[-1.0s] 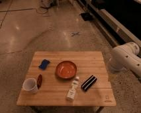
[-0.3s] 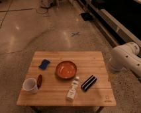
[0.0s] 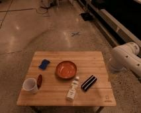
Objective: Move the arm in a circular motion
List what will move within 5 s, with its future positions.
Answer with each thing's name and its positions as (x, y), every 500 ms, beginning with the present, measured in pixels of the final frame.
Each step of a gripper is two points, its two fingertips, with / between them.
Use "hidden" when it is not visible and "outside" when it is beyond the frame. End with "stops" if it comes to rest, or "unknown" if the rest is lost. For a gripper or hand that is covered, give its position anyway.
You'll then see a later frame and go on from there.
robot's right gripper: (107, 81)/(104, 68) (107, 81)/(104, 68) (107, 81)/(104, 68) (104, 79)/(100, 66) (89, 71)/(85, 60) (76, 73)/(69, 63) (71, 86)/(60, 76) (91, 86)/(81, 74) (102, 75)/(96, 63) (88, 64)/(83, 54) (71, 68)/(64, 58)

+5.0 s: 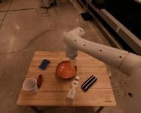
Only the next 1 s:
robot's right gripper: (71, 68)/(64, 58) (66, 81)/(54, 72) (82, 88)/(70, 79)

